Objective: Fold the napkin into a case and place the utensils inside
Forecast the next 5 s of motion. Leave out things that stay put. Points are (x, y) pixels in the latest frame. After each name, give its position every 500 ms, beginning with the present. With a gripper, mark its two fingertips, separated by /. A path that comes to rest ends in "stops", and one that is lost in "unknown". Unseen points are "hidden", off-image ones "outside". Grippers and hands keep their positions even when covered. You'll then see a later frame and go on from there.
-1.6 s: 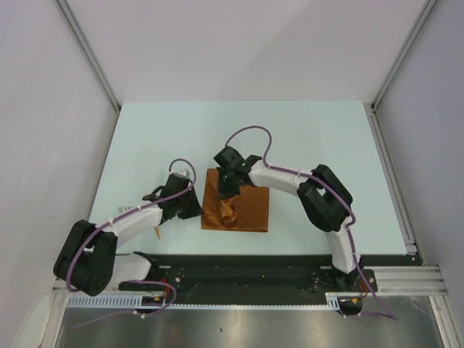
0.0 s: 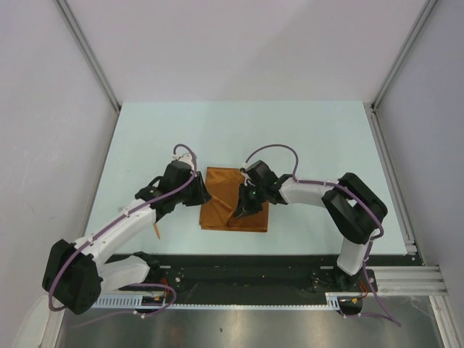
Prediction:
orange-brown cloth napkin: (235, 200) (235, 200) (235, 200) (235, 200) (235, 200) (236, 199) (238, 187) (239, 181) stops
robot's left gripper: (205, 198)/(210, 197) (194, 193)/(200, 192) (209, 199)/(214, 199) (207, 204)/(213, 203) (201, 206)/(208, 206) (192, 202)/(200, 200) (204, 174)/(216, 172) (190, 170)/(202, 169) (191, 180)/(203, 179) (193, 174)/(206, 173) (194, 182)/(202, 182)
robot's right gripper: (235, 216)/(236, 216) (209, 213)/(210, 213) (245, 214)/(248, 215) (265, 222)/(267, 223) (253, 222)/(256, 223) (263, 232)/(263, 232) (294, 166)/(294, 166) (274, 189)/(276, 189) (264, 198)/(266, 199) (262, 200)/(264, 201) (260, 201)/(261, 201)

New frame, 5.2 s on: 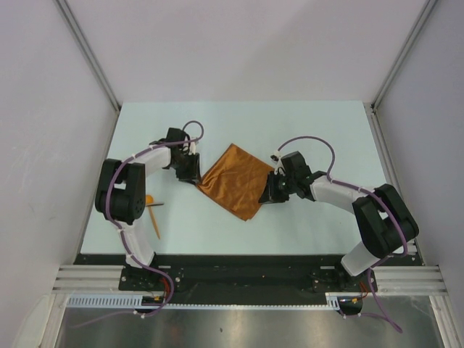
orange-brown cloth napkin: (239, 181) (240, 185) (244, 200) (244, 201) stops
robot's left gripper: (196, 183)/(201, 183) (202, 187)/(202, 187) (217, 230)/(218, 230) (208, 198)/(210, 197) (216, 182)/(216, 182) (213, 181)/(213, 181) (212, 178)/(212, 178) (210, 187)/(211, 187) (212, 183)/(215, 182) (210, 181)/(213, 180) (225, 196)/(232, 197)
robot's right gripper: (259, 202)/(260, 202) (259, 203)/(261, 204) (264, 202)/(265, 202) (231, 200)/(233, 200) (212, 210)/(212, 210) (211, 226)/(211, 226) (217, 228)/(217, 228) (215, 234)/(215, 234) (238, 174)/(239, 175) (249, 171)/(250, 172) (265, 191)/(280, 194)

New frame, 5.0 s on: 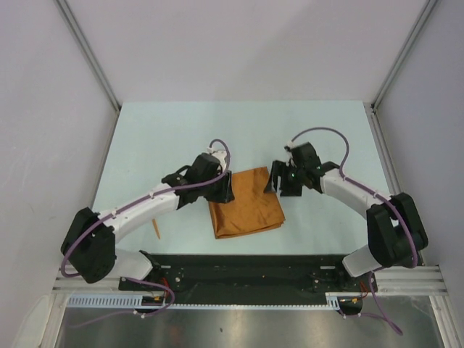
robot's left gripper: (225, 196)/(232, 197) (218, 226)/(220, 227) (223, 229)/(224, 229) (215, 238)/(215, 238) (216, 230)/(219, 230) (208, 227)/(213, 227) (202, 220)/(207, 220) (200, 212)/(204, 211) (206, 213)/(207, 212) (212, 226)/(212, 226) (213, 229)/(213, 229)
robot's right gripper: (265, 191)/(280, 194) (274, 217)/(285, 221) (276, 216)/(284, 219) (277, 218)/(281, 219) (278, 222)/(284, 224) (278, 227)/(279, 227) (267, 208)/(267, 208) (227, 185)/(227, 185) (219, 183)/(219, 183) (219, 183)/(219, 183) (216, 181)/(217, 181)

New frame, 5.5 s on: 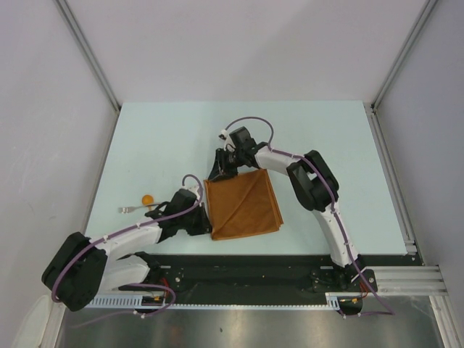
robot's left gripper: (214, 230)/(214, 230) (202, 223)/(214, 221) (211, 170)/(219, 169) (208, 173)/(215, 173) (210, 178)/(215, 177) (211, 178)/(211, 178) (205, 180)/(205, 180) (206, 178)/(209, 178) (208, 182)/(211, 182) (208, 177)/(208, 177) (207, 177)/(207, 177)
robot's right gripper: (209, 180)/(213, 181) (231, 165)/(243, 168) (258, 172)/(262, 173) (259, 173)/(261, 173) stops

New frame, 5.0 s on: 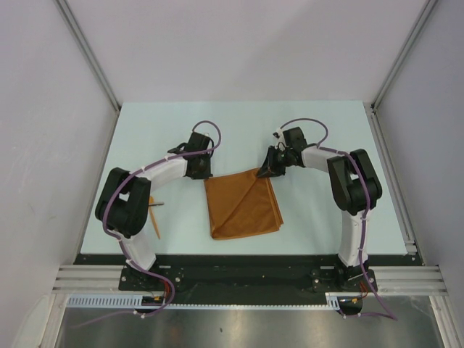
robot's left gripper: (207, 177)/(207, 177) (207, 178)/(207, 178) (199, 178)/(209, 178) (219, 202)/(219, 202) (218, 219)/(218, 219) (217, 234)/(217, 234) (206, 202)/(218, 201) (201, 181)/(212, 177) (203, 183)/(212, 181) (207, 182)/(210, 181) (209, 182)/(210, 181)
robot's right gripper: (258, 175)/(259, 176) (258, 171)/(258, 171) (260, 170)/(261, 171) (259, 170)/(260, 171) (248, 174)/(249, 174) (255, 171)/(255, 172) (260, 169)/(263, 170) (239, 176)/(253, 174) (222, 202)/(237, 197) (207, 221)/(219, 215) (209, 229)/(217, 224)

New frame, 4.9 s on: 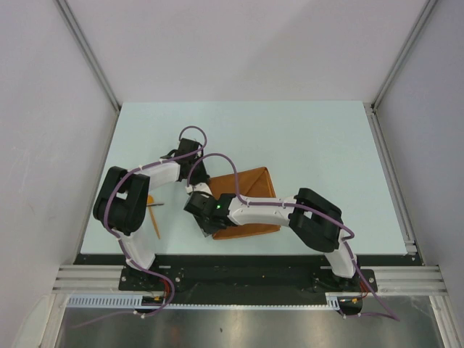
orange-brown cloth napkin: (243, 205) (243, 205) (243, 205) (243, 204) (235, 204) (181, 189) (193, 197) (227, 202) (240, 198) (246, 195) (246, 195)
robot's left gripper: (208, 182)/(209, 182) (209, 182)/(210, 181) (209, 182)/(209, 181) (209, 181)/(209, 181) (207, 173)/(207, 173) (168, 143)/(168, 143) (222, 161)/(222, 161) (263, 166)/(263, 166) (273, 153)/(285, 153) (261, 156)/(273, 157) (269, 197)/(285, 203)
robot's right gripper: (208, 230)/(216, 224) (212, 233)/(220, 227) (215, 231)/(218, 228) (219, 228)/(219, 228) (211, 224)/(211, 224) (155, 206)/(155, 206) (217, 216)/(217, 216) (255, 216)/(255, 216) (269, 222)/(279, 226) (287, 185)/(297, 192) (283, 172)/(286, 174)

